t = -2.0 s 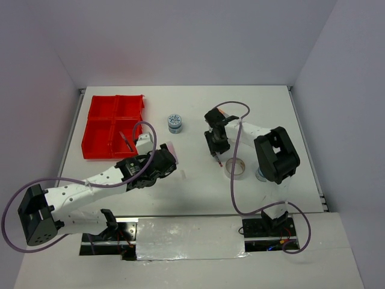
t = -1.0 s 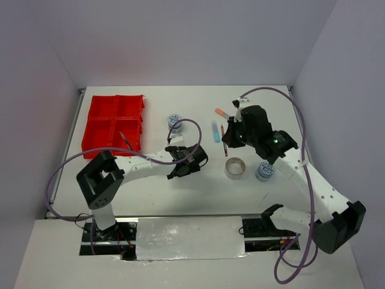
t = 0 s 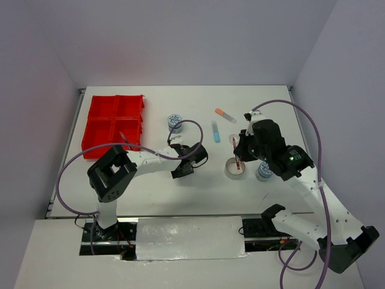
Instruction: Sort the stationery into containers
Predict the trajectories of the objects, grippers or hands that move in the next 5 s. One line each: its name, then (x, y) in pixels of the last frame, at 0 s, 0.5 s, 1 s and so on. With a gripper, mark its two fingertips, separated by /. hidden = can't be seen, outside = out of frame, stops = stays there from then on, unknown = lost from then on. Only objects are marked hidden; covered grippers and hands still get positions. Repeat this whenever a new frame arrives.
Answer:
red pen: (236, 154) (227, 161) (204, 184) (185, 185) (179, 183) (180, 180) (181, 179) (182, 175) (184, 173) (184, 171) (185, 169)
clear pen cap: hidden hidden hidden (176, 160) (176, 150) (177, 148) (177, 148) (178, 148) stops
robot's left gripper: (176, 174)/(186, 171) (179, 174)/(182, 173) (175, 162)/(178, 160) (173, 157)/(176, 156) (174, 149)/(177, 149) (176, 146)/(178, 146) (176, 146)/(178, 146) (177, 146)/(179, 146) stops
robot's right gripper: (236, 150)/(236, 150) (226, 158)/(226, 158) (205, 180)/(205, 180) (183, 182)/(183, 182) (178, 181)/(178, 181) (180, 175)/(180, 175) (180, 175)/(180, 175) (182, 173)/(182, 173) (183, 170)/(183, 170) (184, 168)/(184, 168) (184, 167)/(184, 167)

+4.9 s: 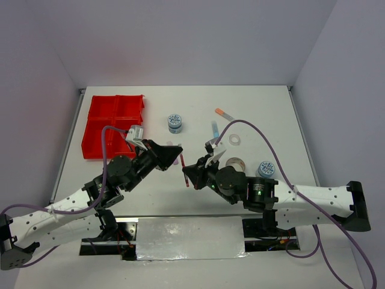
red pen: (185, 170) (185, 168) (186, 166) (187, 163) (186, 161) (184, 163) (185, 166) (186, 167) (186, 166) (187, 166) (192, 163)
robot's left gripper: (179, 147)/(181, 147) (179, 146)/(181, 146) (180, 146)/(182, 146) (182, 145)/(186, 145) (182, 148)/(184, 148) (184, 151)/(185, 152) (184, 154)/(186, 156) (187, 153)/(194, 161) (184, 145)/(194, 155) (188, 149)/(189, 150) (193, 149)/(194, 149)
robot's right gripper: (184, 167)/(184, 167) (184, 165)/(184, 165) (186, 163)/(186, 163) (187, 161)/(187, 161) (186, 159)/(186, 159) (181, 163)/(184, 161) (180, 163)/(182, 162) (181, 165)/(183, 163) (182, 164)/(184, 163) (182, 164)/(184, 163) (188, 159)/(189, 157)

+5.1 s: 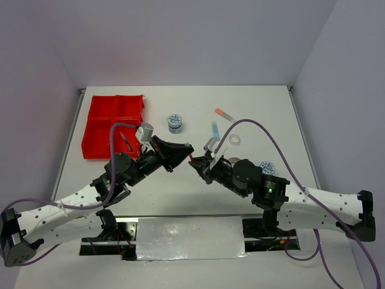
red pen: (194, 163) (197, 161) (193, 160) (190, 157) (183, 160) (179, 159) hidden hidden (134, 140) stops
clear pen cap: (188, 147) (188, 146) (187, 145) (187, 141) (180, 146) (176, 146) hidden hidden hidden (134, 132) hidden
robot's left gripper: (194, 150)/(194, 150) (194, 149)/(195, 149) (188, 152)/(189, 153) (181, 157)/(188, 163) (170, 147)/(179, 159) (182, 154)/(184, 155) (138, 130)/(139, 130) (117, 128)/(118, 127) (117, 138)/(128, 131) (129, 112)/(148, 105) (169, 121)/(187, 123)
robot's right gripper: (189, 159)/(190, 157) (192, 157)/(193, 155) (186, 163)/(187, 161) (185, 152)/(187, 151) (178, 160)/(179, 158) (175, 164)/(176, 162) (186, 173)/(202, 156) (199, 178)/(213, 162) (196, 180)/(211, 165) (204, 172)/(221, 161) (207, 173)/(226, 165)

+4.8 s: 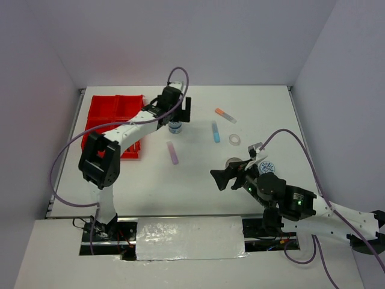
blue patterned round jar: (175, 123) (175, 123) (174, 123) (158, 109) (131, 99) (132, 103) (131, 106) (131, 110) stops
robot's left gripper: (168, 114)/(187, 115) (164, 117)/(183, 119) (167, 118)/(180, 120) (151, 108)/(166, 107) (120, 96)/(134, 91) (122, 100)/(136, 95) (121, 105)/(135, 100) (122, 109)/(136, 104) (120, 106)/(138, 100) (201, 114)/(220, 120) (250, 150)/(262, 165)
robot's right gripper: (210, 170)/(228, 163) (198, 180)/(216, 171) (191, 179)/(209, 169) (192, 178)/(210, 167) (191, 179)/(208, 167) (189, 181)/(206, 169) (187, 182)/(204, 169) (186, 182)/(203, 170) (190, 175)/(208, 164) (250, 151)/(267, 162) (302, 147)/(313, 159)

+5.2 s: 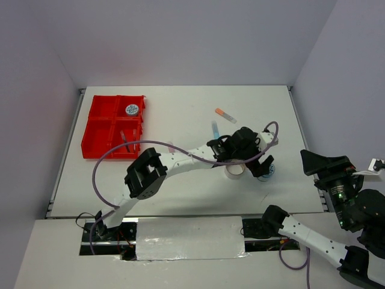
blue patterned round jar: (265, 171) hidden hidden hidden hidden (132, 87) (132, 94) (129, 97) stops
robot's left gripper: (259, 156)/(269, 172) (267, 158)/(275, 176) (265, 157)/(273, 175) (260, 159)/(267, 173) (175, 65)/(192, 64) (121, 83)/(135, 77) (122, 90)/(136, 85) (119, 93)/(133, 88) stops
robot's right gripper: (302, 147)/(314, 158) (289, 149)/(305, 157) (283, 151)/(299, 157) (282, 150)/(298, 155) (268, 148)/(285, 151) (254, 147)/(274, 146) (249, 148)/(269, 147) (243, 149)/(263, 147) (242, 148)/(262, 146) (239, 150)/(259, 146) (238, 150)/(259, 146)

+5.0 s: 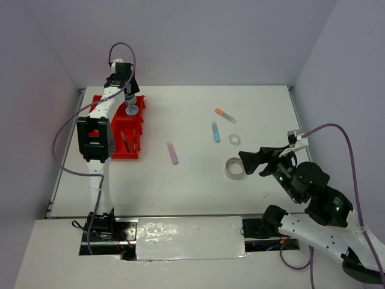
pink-purple highlighter: (173, 153) (173, 153) (173, 153) (173, 153) (165, 148) (119, 116) (99, 104) (104, 110) stops
robot's left gripper: (120, 95)/(133, 90) (118, 95)/(135, 89) (155, 115)/(175, 110) (162, 148)/(179, 144) (169, 148)/(174, 147) (113, 95)/(118, 92) (99, 100)/(103, 97) (90, 103)/(105, 92) (148, 94)/(166, 86) (204, 126)/(221, 125) (207, 129)/(219, 129)
robot's right gripper: (238, 150)/(259, 146) (237, 150)/(257, 146) (223, 147)/(246, 145) (217, 151)/(239, 148) (214, 154)/(235, 149) (213, 154)/(234, 149) (208, 157)/(228, 149) (207, 158)/(226, 150) (215, 142)/(236, 143) (239, 139)/(260, 145) (235, 148)/(256, 150)

